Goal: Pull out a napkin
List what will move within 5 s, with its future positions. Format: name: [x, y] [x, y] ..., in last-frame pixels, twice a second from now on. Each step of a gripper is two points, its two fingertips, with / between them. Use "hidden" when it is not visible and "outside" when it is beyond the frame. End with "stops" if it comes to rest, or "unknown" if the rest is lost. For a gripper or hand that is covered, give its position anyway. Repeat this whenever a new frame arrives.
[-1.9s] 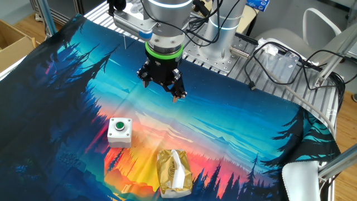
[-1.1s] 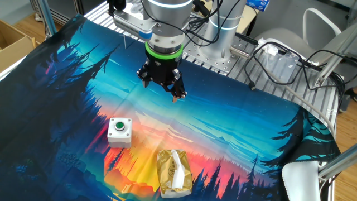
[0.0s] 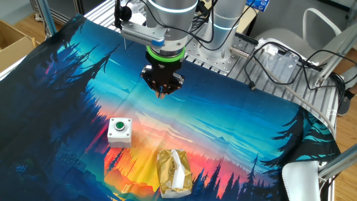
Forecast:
gripper: [164, 97]/[156, 95] [160, 96]/[160, 96] [165, 100]/[165, 100] [170, 106]/[170, 106] [173, 117]/[173, 117] [175, 127]/[175, 127] [175, 133]/[175, 133] [176, 137]/[176, 137] stops

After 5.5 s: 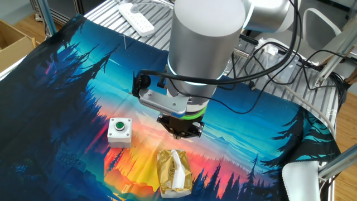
gripper: [178, 137]/[178, 137] [178, 136]/[178, 136] [178, 137]/[178, 137] [178, 137]/[178, 137] [178, 136]/[178, 136] [179, 142]/[179, 142] [178, 145]/[178, 145] [181, 141]/[181, 141] stops

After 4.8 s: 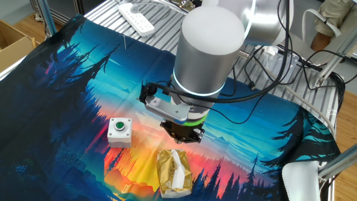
gripper: [179, 141]/[179, 141] [179, 141]/[179, 141] [179, 140]/[179, 140] [179, 141]/[179, 141] [179, 142]/[179, 142] [179, 141]/[179, 141] [179, 141]/[179, 141] [179, 141]/[179, 141] [179, 141]/[179, 141] [174, 145]/[174, 145] [170, 148]/[170, 148]

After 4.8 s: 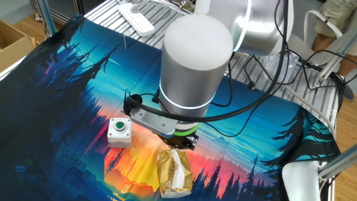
gripper: [173, 146]/[173, 146] [169, 149]/[169, 149] [168, 149]/[168, 149] [174, 144]/[174, 144] [177, 143]/[177, 143] [181, 139]/[181, 139] stops

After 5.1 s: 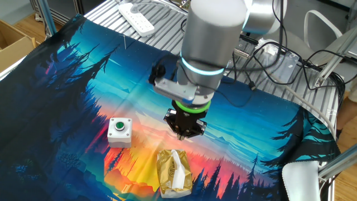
gripper: [181, 138]/[181, 138] [181, 138]/[181, 138] [181, 139]/[181, 139] [186, 148]/[186, 148] [185, 160]/[185, 160] [185, 167]/[185, 167] [188, 171]/[180, 167] [189, 175]/[177, 168] [185, 172]/[181, 170] [183, 172]/[183, 172] [187, 163]/[187, 163]

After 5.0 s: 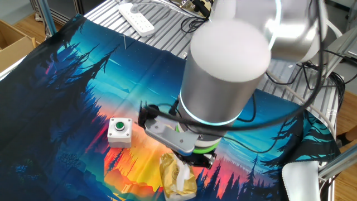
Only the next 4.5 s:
white paper napkin: [182, 173] [180, 171] [177, 166] [170, 155] [157, 142] [153, 132] [155, 125] [154, 120] [152, 121] [163, 119]
gripper: [187, 162]/[187, 162] [185, 153]/[185, 153] [179, 145]/[179, 145] [175, 135]/[175, 135] [165, 123]/[165, 123] [156, 107]/[156, 107] [161, 106]/[161, 106] [165, 104]/[165, 104] stops

